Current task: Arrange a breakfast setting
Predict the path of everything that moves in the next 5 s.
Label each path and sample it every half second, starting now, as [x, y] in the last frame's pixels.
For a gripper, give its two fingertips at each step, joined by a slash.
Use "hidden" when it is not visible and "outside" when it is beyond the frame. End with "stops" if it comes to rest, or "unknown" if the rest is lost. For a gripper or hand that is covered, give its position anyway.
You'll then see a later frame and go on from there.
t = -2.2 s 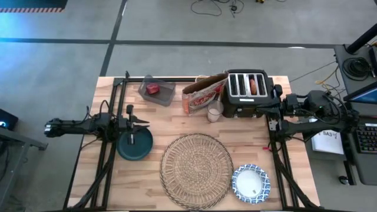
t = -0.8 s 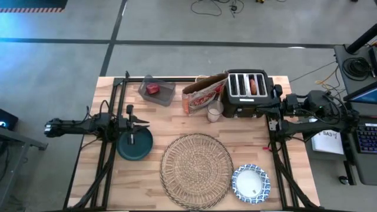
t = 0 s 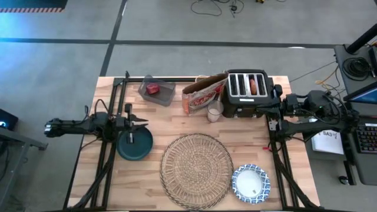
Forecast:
robot's left gripper: [148, 121]/[148, 123] [145, 115]/[145, 117] [144, 113]/[145, 115] [142, 108]/[142, 110] [147, 98]/[148, 100] [151, 99]/[152, 100] [152, 106]/[153, 108] [155, 119]/[156, 120] [169, 137]/[170, 138] [179, 148]/[179, 151] [189, 159]/[189, 163]

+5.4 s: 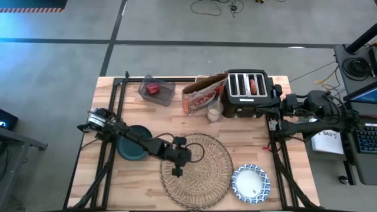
round woven wicker tray: [197, 171] [196, 170] [195, 157] [192, 152] stops
robot's left gripper: [189, 156]/[189, 160] [188, 153]/[188, 157] [187, 141]/[187, 145] [183, 135]/[183, 139] [178, 142]/[178, 146] [152, 148]/[154, 154] [145, 149]/[147, 154] [144, 148]/[147, 154] [144, 154]/[146, 160] [142, 152]/[145, 157] [144, 153]/[144, 154]

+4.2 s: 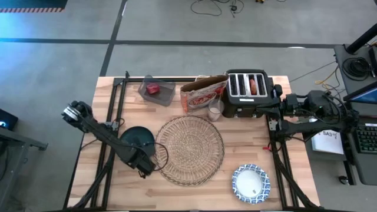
round woven wicker tray: [190, 150] [190, 150] [190, 150] [197, 153] stops
dark teal plate: [137, 144] [135, 141] [141, 139] [157, 140] [174, 146] [179, 151] [178, 154] stops
robot's left gripper: [143, 155]/[145, 161] [143, 151]/[145, 156] [145, 155]/[145, 155] [156, 155]/[156, 155] [169, 161]/[169, 161] [170, 167]/[170, 167] [169, 170]/[168, 172] [188, 172]/[187, 175] [204, 168]/[203, 171] [208, 165]/[207, 167] [206, 163]/[205, 166]

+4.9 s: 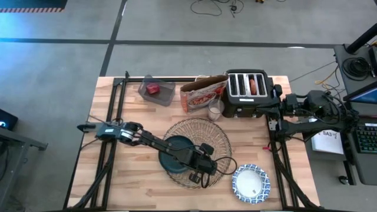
round woven wicker tray: [197, 153] [193, 151] [190, 149] stops
dark teal plate: [177, 154] [174, 152] [170, 149] stops
robot's left gripper: [208, 164]/[207, 166] [199, 161]/[198, 163] [195, 160]/[194, 163] [181, 156]/[181, 159] [170, 144]/[170, 147] [163, 142]/[162, 145] [168, 145]/[167, 148] [167, 148]/[166, 151] [162, 146]/[161, 149] [160, 148]/[159, 151] [161, 152]/[160, 155]
robot's right gripper: [246, 111]/[246, 111] [246, 111]/[246, 111] [246, 111]/[246, 111] [246, 111]/[246, 111] [246, 111]/[246, 111] [247, 110]/[246, 109] [232, 106]/[232, 105] [233, 111]/[233, 110] [231, 136]/[234, 134] [240, 160]/[241, 157] [246, 169]/[246, 166]

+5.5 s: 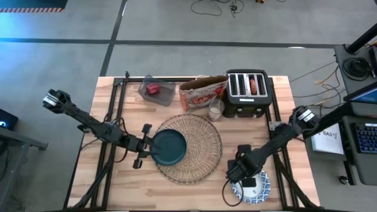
blue and white paper bowl: [251, 184] [251, 185] [251, 185] [250, 183] [246, 185] [244, 188] [236, 186] [217, 163] [208, 148] [206, 145] [205, 144]
robot's right gripper: [245, 169]/[244, 166] [244, 169]/[244, 167] [244, 170]/[244, 165] [240, 169]/[239, 163] [238, 171]/[237, 167] [238, 170]/[238, 169] [237, 169]/[237, 168] [223, 148]/[223, 147] [218, 136]/[218, 136] [215, 132]/[215, 132] [214, 133]/[216, 131]

